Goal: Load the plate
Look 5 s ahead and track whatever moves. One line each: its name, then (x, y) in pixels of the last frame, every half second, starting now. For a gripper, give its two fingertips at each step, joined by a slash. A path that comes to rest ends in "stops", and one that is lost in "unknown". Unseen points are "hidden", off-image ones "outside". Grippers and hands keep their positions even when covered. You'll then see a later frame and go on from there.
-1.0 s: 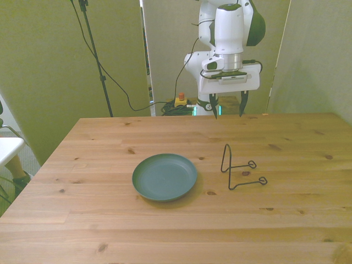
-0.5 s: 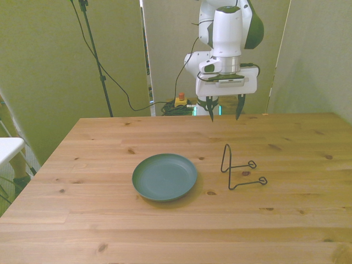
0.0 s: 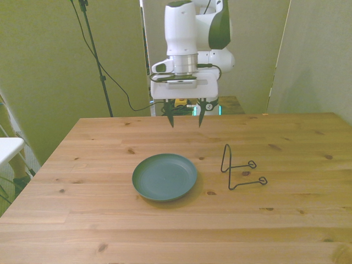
teal round plate: (164, 178) (164, 178) (164, 178) (164, 178) (164, 178) (164, 178) (167, 177) (167, 174) (166, 167) (166, 138) (189, 107)
robot gripper: (173, 128)/(199, 127) (134, 139)/(161, 140) (123, 149)/(149, 148) (120, 165)/(145, 162) (130, 177)/(154, 173) (135, 177)/(154, 173) (139, 175)/(148, 174) (138, 173)/(142, 172) (135, 163)/(137, 163) (133, 125)/(135, 124) (155, 87)/(158, 87)

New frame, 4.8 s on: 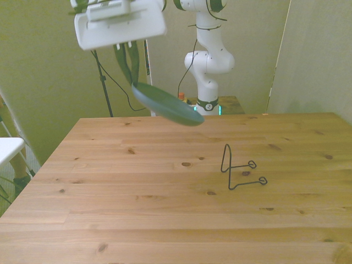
teal round plate: (167, 104) (221, 111) (252, 123) (258, 138) (258, 145) (258, 149) (259, 148) (259, 144) (251, 142) (245, 143) (238, 146)
robot gripper: (133, 86)/(135, 86) (189, 89)/(192, 88) (225, 98)/(228, 97) (236, 111)/(239, 111) (240, 116)/(243, 117) (242, 120)/(244, 121) (243, 118)/(245, 119) (245, 112)/(248, 113) (240, 111)/(243, 112) (235, 111)/(237, 113) (229, 115)/(232, 117)

